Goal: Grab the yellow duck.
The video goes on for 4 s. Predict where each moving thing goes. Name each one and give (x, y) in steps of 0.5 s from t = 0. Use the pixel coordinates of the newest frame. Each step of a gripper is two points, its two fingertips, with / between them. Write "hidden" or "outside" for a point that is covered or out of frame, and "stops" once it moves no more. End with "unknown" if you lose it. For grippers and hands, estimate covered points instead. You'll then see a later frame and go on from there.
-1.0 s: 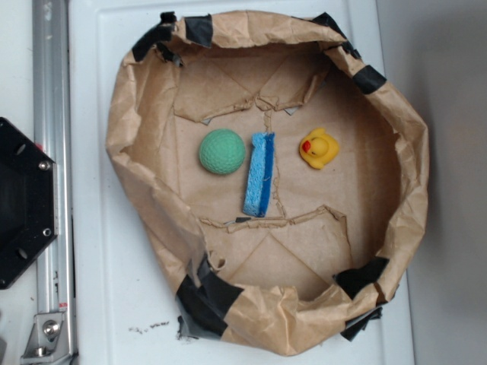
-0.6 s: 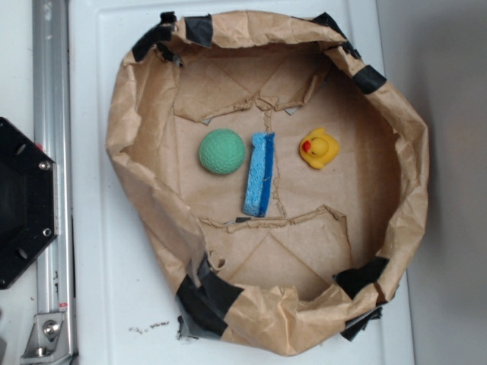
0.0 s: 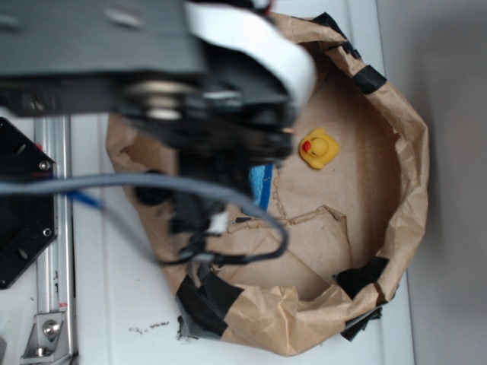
black robot gripper: (204, 137)/(259, 141) (266, 135)/(311, 141) (309, 133)/(348, 143) (314, 124)/(352, 137) (323, 120)/(356, 138) (302, 138)/(336, 152) (297, 144)/(335, 151) (305, 144)/(345, 150) (323, 144)/(361, 149)

